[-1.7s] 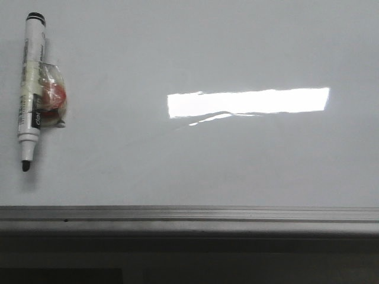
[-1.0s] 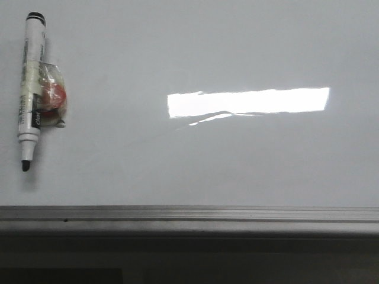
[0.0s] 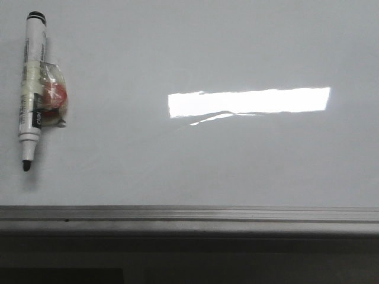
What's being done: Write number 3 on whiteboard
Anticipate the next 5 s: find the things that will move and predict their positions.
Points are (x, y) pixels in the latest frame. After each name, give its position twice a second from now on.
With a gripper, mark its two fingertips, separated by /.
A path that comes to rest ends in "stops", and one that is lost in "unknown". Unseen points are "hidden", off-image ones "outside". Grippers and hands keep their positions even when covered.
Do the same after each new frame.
white marker with taped red magnet: (35, 92) (35, 92) (35, 92) (35, 92) (35, 92) (43, 89) (83, 76) (121, 68) (138, 56) (154, 25) (170, 9)
left black gripper: outside outside outside outside outside (63, 115)/(48, 106) (79, 125)/(64, 108) (99, 129)/(86, 101) (95, 121)/(79, 84) (59, 102)/(40, 55) (31, 87)/(9, 32)
right black gripper: outside outside outside outside outside outside outside (216, 66)/(274, 67) (71, 57)/(155, 53) outside outside

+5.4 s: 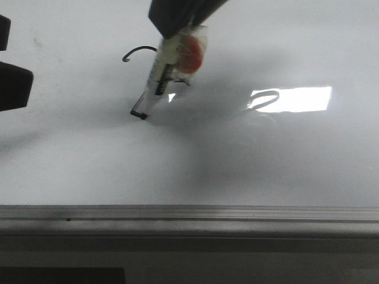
white marker with taped red magnet: (181, 43) (147, 95) (83, 58) (70, 56) (25, 93) (31, 93) stops
left black gripper: (30, 89)/(9, 35) (37, 91)/(14, 35) (83, 113)/(62, 76) (75, 107)/(52, 88) (41, 122)/(25, 119) (59, 97)/(37, 96) outside outside outside outside outside
right black gripper: (159, 30)/(191, 21) (120, 85)/(155, 74) (50, 40)/(105, 31) (7, 12)/(102, 6) outside outside outside outside outside outside outside

